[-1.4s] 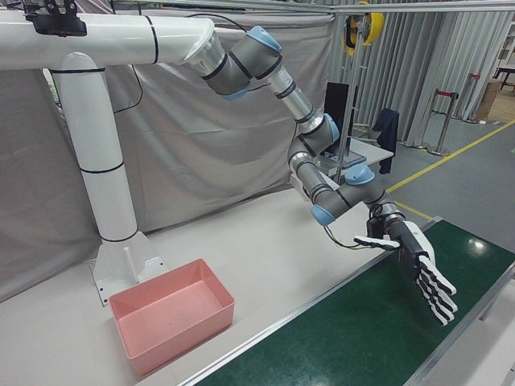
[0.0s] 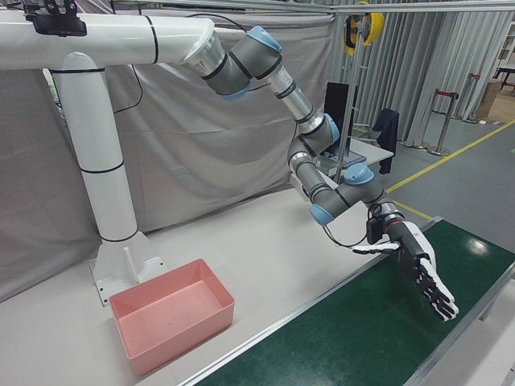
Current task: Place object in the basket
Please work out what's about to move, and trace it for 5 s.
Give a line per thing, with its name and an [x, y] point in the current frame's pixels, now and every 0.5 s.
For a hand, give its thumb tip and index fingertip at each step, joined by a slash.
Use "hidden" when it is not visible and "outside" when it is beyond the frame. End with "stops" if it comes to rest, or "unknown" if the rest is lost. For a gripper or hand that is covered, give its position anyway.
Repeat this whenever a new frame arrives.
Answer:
five-fingered robot hand: [353, 249]/[457, 311] [351, 248]/[452, 310] [349, 247]/[447, 310] [347, 245]/[442, 309] [341, 251]/[435, 317] [336, 257]/[428, 324] [335, 257]/[431, 321] [342, 244]/[450, 297] [341, 245]/[447, 300] [340, 247]/[444, 303] [340, 249]/[442, 306]

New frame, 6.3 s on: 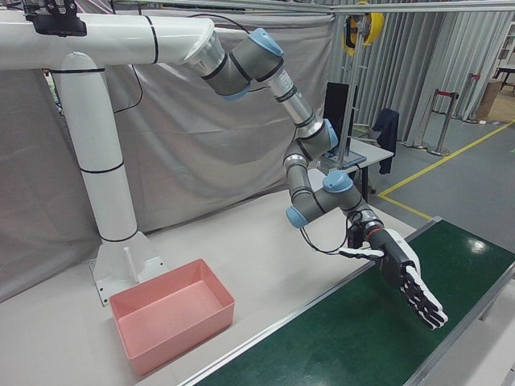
five-fingered robot hand: [340, 252]/[441, 309] [350, 252]/[453, 307] [360, 253]/[466, 304] [362, 253]/[469, 304] [363, 253]/[470, 303] [362, 253]/[470, 304] [362, 253]/[470, 304] [362, 252]/[470, 303] [363, 250]/[469, 301] [360, 251]/[467, 304] [355, 253]/[465, 310]

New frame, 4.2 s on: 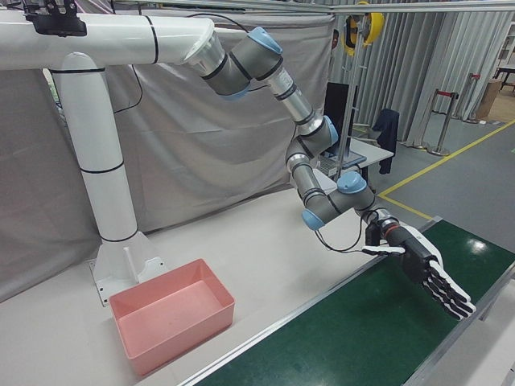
orange drink bottle with yellow cap: hidden hidden [238, 382] [251, 380] [264, 378] [275, 375] [286, 372] [296, 368] [305, 364] [314, 360] [315, 349]
five-fingered robot hand: [363, 249]/[469, 300] [358, 252]/[466, 306] [352, 255]/[462, 313] [343, 262]/[454, 323] [334, 268]/[445, 333] [323, 275]/[432, 351] [311, 282]/[418, 370] [303, 291]/[407, 379] [295, 299]/[393, 384] [283, 306]/[372, 384] [275, 306]/[349, 373]

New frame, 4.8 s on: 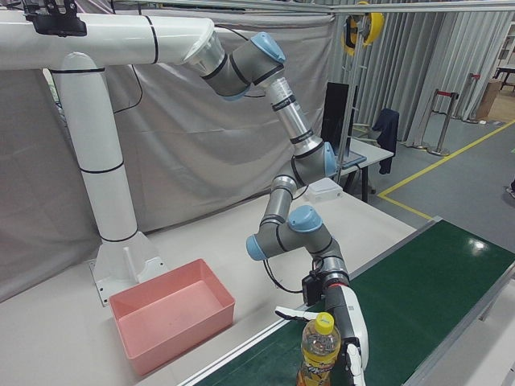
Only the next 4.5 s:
orange drink bottle with yellow cap: [319, 358] [309, 333] [300, 308] [289, 283] [246, 268] [207, 256] [180, 252] [173, 274] [169, 300] [167, 323]
five-fingered robot hand: [276, 310]/[359, 384] [272, 299]/[332, 353] [268, 288]/[305, 322] [263, 277]/[278, 291] [223, 261]/[233, 277] [188, 246]/[193, 266] [166, 235]/[164, 263] [167, 224]/[162, 262] [173, 213]/[166, 261] [179, 203]/[170, 261]

